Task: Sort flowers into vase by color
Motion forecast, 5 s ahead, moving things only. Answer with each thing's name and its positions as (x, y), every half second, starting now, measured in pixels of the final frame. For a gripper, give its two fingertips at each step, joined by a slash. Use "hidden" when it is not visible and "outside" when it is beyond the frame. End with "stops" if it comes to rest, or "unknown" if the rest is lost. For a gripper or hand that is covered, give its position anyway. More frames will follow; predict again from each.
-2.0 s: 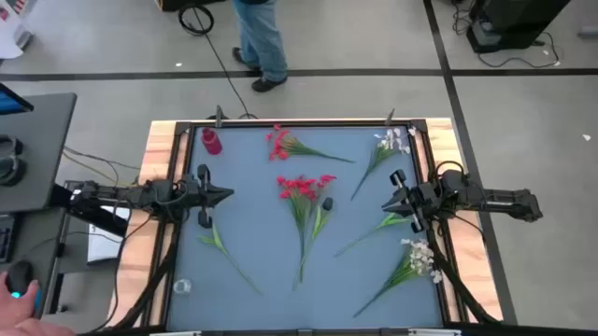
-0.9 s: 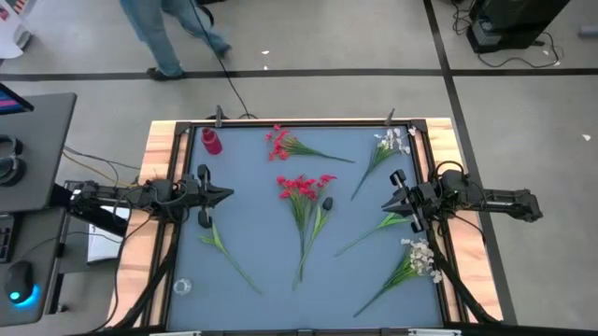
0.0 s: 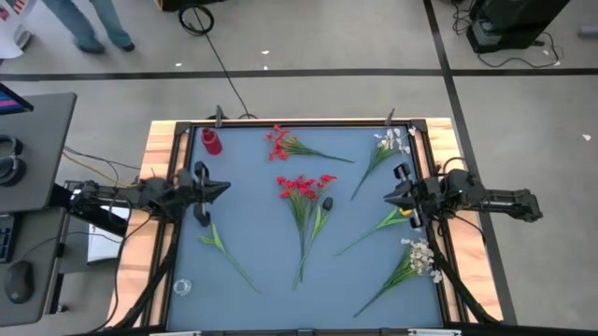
robot's left gripper: (230, 185)/(230, 185) (223, 175)/(223, 176) (229, 174)/(229, 174) (244, 172)/(245, 176) (256, 180)/(256, 185) (257, 186)/(257, 195) (257, 187)/(257, 198) (255, 189)/(257, 199) (254, 184)/(257, 194) (251, 175)/(256, 184) (251, 176)/(257, 183)
robot's right gripper: (385, 199)/(384, 196) (432, 150)/(431, 147) (419, 137)/(417, 137) (367, 171)/(367, 172) (329, 169)/(329, 169) (295, 182)/(296, 183) (312, 205)/(317, 206) (350, 214)/(363, 216) (355, 201)/(367, 204) (368, 164)/(379, 168) (370, 165)/(378, 170)

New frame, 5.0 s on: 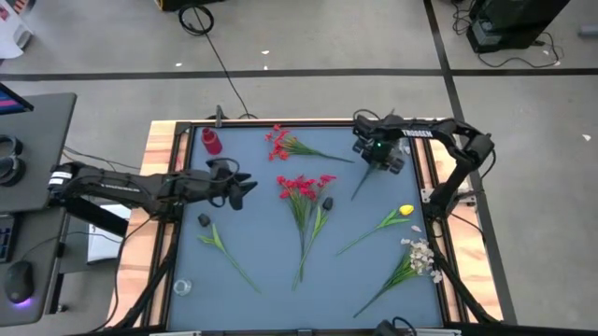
white flower bunch: (382, 156) (382, 156) (367, 146) (315, 114) (284, 104) (257, 99) (231, 94) (228, 96) (225, 97) stops
robot's left gripper: (251, 176)/(257, 183) (251, 173)/(257, 180) (251, 172)/(257, 179) (239, 153)/(246, 161) (230, 141)/(237, 148) (215, 139)/(222, 147) (212, 135)/(220, 145) (213, 135)/(221, 144) (227, 138)/(233, 147) (227, 132)/(233, 141) (230, 134)/(231, 136)
robot's right gripper: (370, 165)/(378, 170) (371, 165)/(375, 168) (359, 157)/(360, 158) (309, 128)/(310, 128) (262, 121)/(262, 120) (236, 120)/(236, 120) (230, 121)/(230, 120) (228, 123)/(228, 123) (225, 122)/(225, 121) (224, 129)/(224, 129) (224, 130)/(224, 129)

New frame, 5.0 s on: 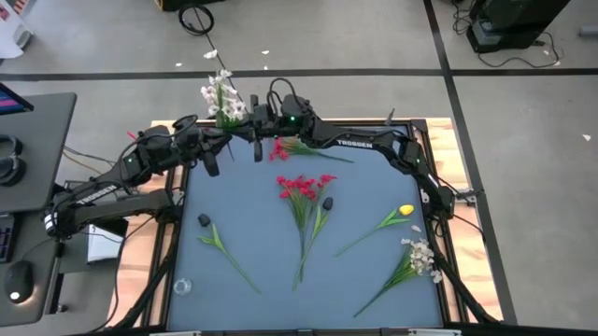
white flower bunch: (222, 101) (218, 99) (188, 95) (184, 98) (177, 90) (179, 93) (181, 96) (185, 100) (187, 103) (186, 105) (181, 112)
robot's left gripper: (230, 134)/(231, 136) (222, 127)/(222, 128) (199, 129)/(199, 129) (197, 125)/(197, 125) (190, 114)/(190, 114) (195, 113)/(195, 113) (193, 116)/(193, 116) (198, 119)/(200, 120) (197, 119)/(203, 120) (196, 121)/(205, 123) (194, 125)/(209, 128)
robot's right gripper: (224, 130)/(224, 129) (226, 123)/(227, 118) (232, 116)/(232, 110) (237, 128)/(239, 123) (242, 116)/(245, 110) (242, 116)/(245, 110) (244, 114)/(246, 108) (245, 110)/(248, 104) (245, 110)/(248, 104) (247, 107)/(249, 102) (255, 113)/(259, 109)

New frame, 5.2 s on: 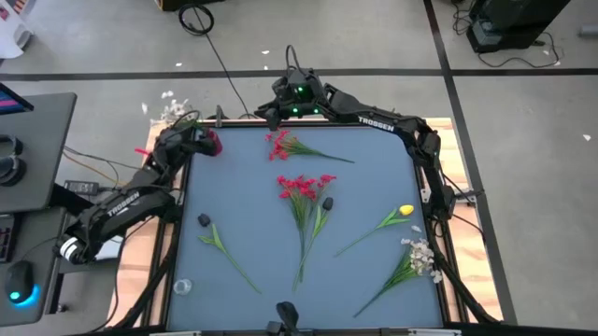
robot's left gripper: (194, 126)/(209, 129) (197, 134)/(210, 137) (200, 138)/(215, 141) (191, 140)/(209, 144) (204, 166)/(220, 168) (218, 179)/(233, 183) (241, 194)/(253, 200) (250, 201)/(256, 207) (243, 228)/(244, 236) stops
robot's right gripper: (255, 113)/(259, 109) (258, 115)/(262, 110) (274, 114)/(280, 112) (291, 127)/(297, 125) (306, 152)/(312, 147) (301, 176)/(306, 171) (311, 183)/(315, 178) (317, 194)/(323, 191) (325, 213)/(332, 213) (363, 224)/(371, 224) (381, 232)/(389, 235)

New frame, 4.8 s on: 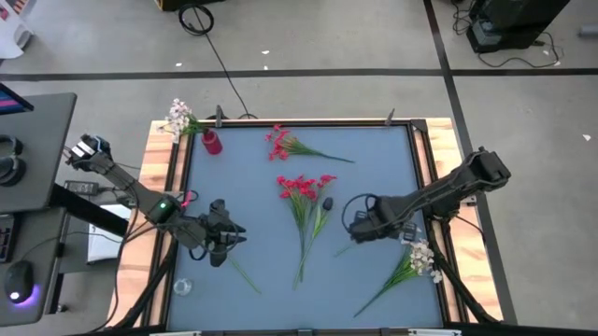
yellow tulip: (382, 225) (382, 225) (381, 225) (377, 224) (356, 214) (324, 194) (292, 170) (280, 160) (275, 154) (270, 149) (270, 149)
robot's left gripper: (245, 231)/(246, 239) (245, 231)/(246, 239) (245, 230)/(246, 238) (248, 224)/(249, 231) (249, 224)/(250, 232) (254, 223)/(254, 232) (251, 216)/(252, 224) (259, 186)/(260, 197) (264, 175)/(266, 188) (267, 165)/(269, 175) (271, 159)/(274, 168)
robot's right gripper: (379, 229)/(387, 232) (378, 226)/(385, 229) (377, 225)/(384, 228) (380, 224)/(380, 225) (356, 215)/(357, 215) (330, 201)/(330, 201) (292, 181)/(293, 181) (281, 173)/(281, 173) (272, 163)/(272, 162) stops

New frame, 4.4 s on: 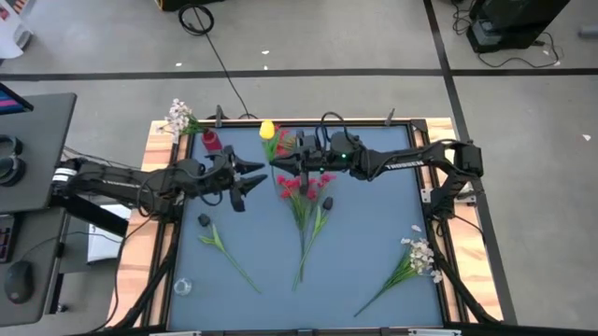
yellow tulip: (270, 149) (270, 149) (271, 149) (269, 143) (244, 112) (225, 101) (213, 105) (205, 108) (201, 105) (196, 102) (193, 104)
robot's left gripper: (265, 165)/(267, 175) (270, 159)/(273, 167) (276, 163)/(277, 167) (274, 159)/(275, 159) (247, 123)/(247, 123) (225, 111)/(225, 111) (223, 119)/(223, 119) (208, 112)/(208, 112) (201, 110)/(201, 110) stops
robot's right gripper: (269, 162)/(269, 161) (272, 161)/(271, 160) (272, 160)/(272, 160) (273, 154)/(273, 150) (285, 129)/(284, 123) (286, 123)/(286, 117) (297, 95)/(299, 90) stops

